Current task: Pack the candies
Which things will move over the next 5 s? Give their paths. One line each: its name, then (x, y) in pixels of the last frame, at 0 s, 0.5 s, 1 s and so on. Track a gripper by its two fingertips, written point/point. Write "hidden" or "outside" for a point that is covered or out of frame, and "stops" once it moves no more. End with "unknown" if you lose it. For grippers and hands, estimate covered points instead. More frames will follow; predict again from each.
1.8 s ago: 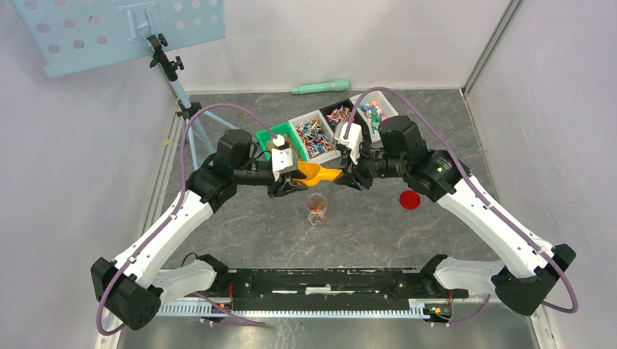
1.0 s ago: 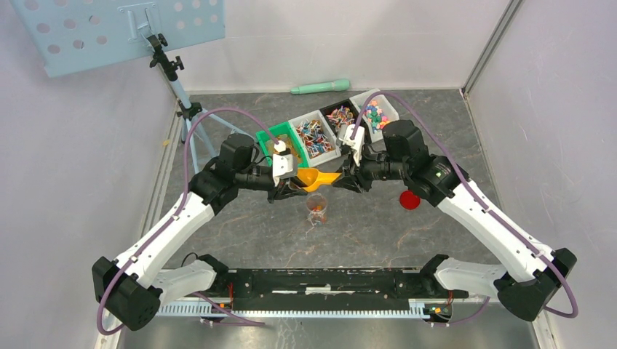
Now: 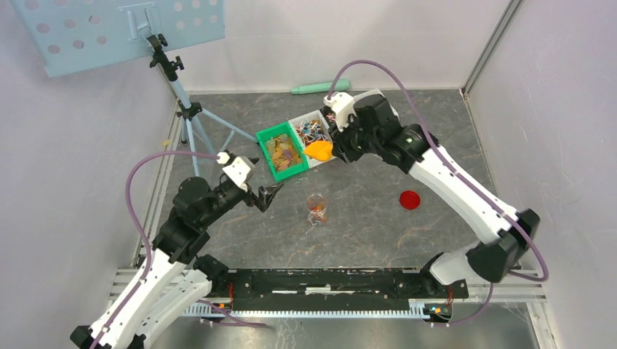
orange plastic scoop: (325, 150) (328, 144) (325, 146) (323, 148) (321, 150) (324, 146) (328, 143) (335, 143) (342, 172) (343, 191) (342, 197)
robot's left gripper: (260, 159)/(283, 182) (237, 161)/(265, 176) (238, 163)/(265, 177) (238, 163)/(266, 178) (238, 163)/(265, 178) (238, 164)/(265, 178) (237, 163)/(265, 178) stops
robot's right gripper: (335, 151)/(340, 146) (333, 140)/(338, 137) (326, 142)/(331, 138) (328, 149)/(333, 146) (328, 154)/(333, 151) (335, 159)/(339, 156) (337, 155)/(342, 152) (357, 157)/(361, 151) (370, 184)/(372, 178) (371, 202)/(373, 196) (371, 203)/(371, 196)

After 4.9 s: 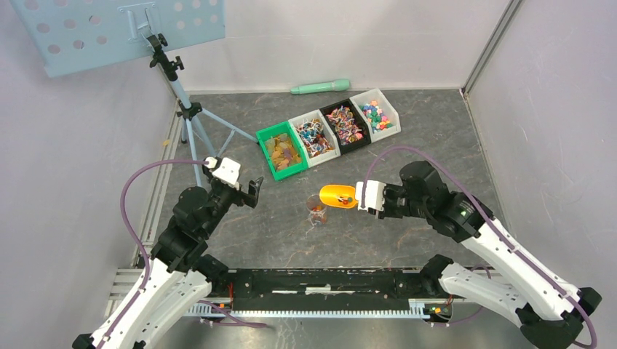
orange plastic scoop: (342, 197) (342, 200) (337, 199) (336, 198) (337, 194) (339, 177) (339, 151) (329, 152) (324, 149) stops
robot's right gripper: (371, 203)/(372, 196) (373, 206)/(374, 199) (367, 202)/(367, 195) (369, 200)/(370, 193) (371, 199)/(371, 192) (368, 187)/(370, 180) (351, 156)/(355, 151) (336, 154)/(341, 150) (331, 150)/(335, 147) (329, 150)/(333, 147) (333, 155)/(337, 152)

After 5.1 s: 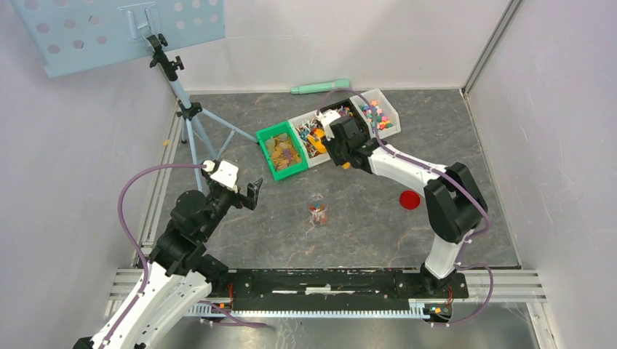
orange plastic scoop: (324, 147) (326, 145) (330, 133) (340, 151) (347, 181) (347, 198) (344, 198) stops
robot's right gripper: (334, 156)/(338, 153) (339, 158)/(343, 155) (348, 148)/(353, 143) (368, 168)/(371, 162) (377, 195)/(378, 188) (377, 207)/(378, 200) (375, 207)/(376, 201) (373, 204)/(373, 198) stops

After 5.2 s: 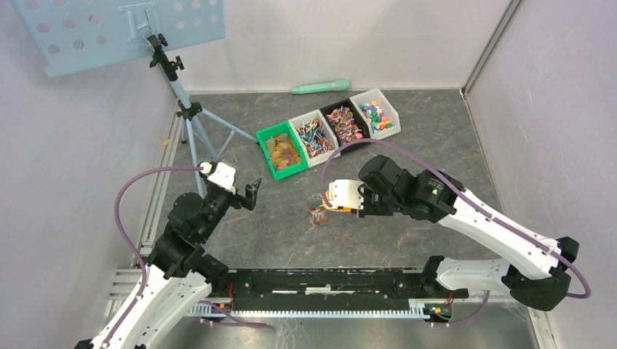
orange plastic scoop: (340, 202) (339, 201) (335, 192) (326, 195) (318, 198) (311, 201) (309, 204) (312, 206) (315, 206) (313, 209) (312, 211)
robot's left gripper: (231, 164)/(260, 178) (230, 164)/(259, 178) (231, 164)/(259, 178) (264, 171)/(283, 197) (292, 197)/(292, 218) (301, 203)/(299, 226) (302, 215)/(302, 215) (301, 210)/(300, 224) (302, 219)/(302, 219) (298, 222)/(298, 222) (296, 226)/(296, 226)
robot's right gripper: (371, 204)/(371, 197) (372, 203)/(372, 196) (369, 196)/(370, 188) (355, 195)/(357, 188) (343, 210)/(345, 202) (337, 208)/(338, 201) (332, 211)/(333, 204) (333, 211)/(334, 204) (331, 213)/(335, 196) (325, 213)/(329, 189) (325, 214)/(329, 187)

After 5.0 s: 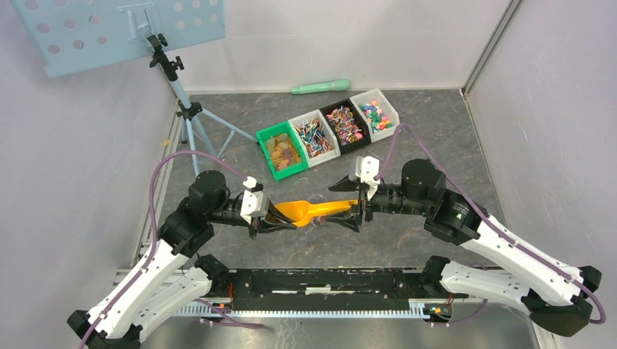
orange plastic scoop: (311, 211) (311, 210) (305, 212) (302, 186) (294, 170) (285, 160) stops
robot's left gripper: (296, 226)/(296, 226) (298, 224)/(298, 224) (298, 224)/(298, 226) (272, 181)/(286, 212) (225, 177)/(254, 194) (208, 176)/(240, 188) (171, 173)/(206, 176) (174, 168)/(210, 171) (195, 175)/(228, 179) stops
robot's right gripper: (325, 215)/(329, 189) (326, 219)/(327, 199) (326, 211)/(327, 204) (320, 185)/(323, 179) (302, 153)/(307, 149) (290, 153)/(295, 149) (289, 153)/(293, 149) (287, 152)/(292, 148) (291, 159)/(296, 156) stops

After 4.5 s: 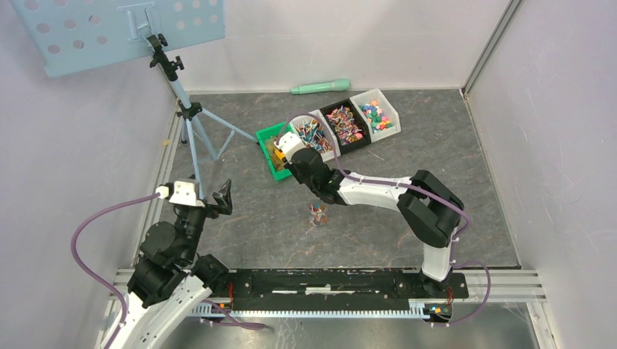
orange plastic scoop: (283, 156) (283, 156) (284, 157) (291, 155) (304, 150) (320, 162) (332, 181) (338, 191) (342, 199) stops
robot's left gripper: (195, 174)/(228, 179) (196, 175)/(229, 179) (200, 174)/(233, 179) (202, 174)/(235, 180) (203, 174)/(235, 180) (213, 174)/(244, 181) (224, 175)/(254, 185) stops
robot's right gripper: (296, 164)/(301, 160) (292, 162)/(296, 158) (292, 166)/(296, 162) (298, 167)/(302, 163) (311, 162)/(315, 158) (340, 179)/(344, 174) (353, 199)/(355, 193) (362, 198)/(364, 191) (364, 207)/(366, 200) stops

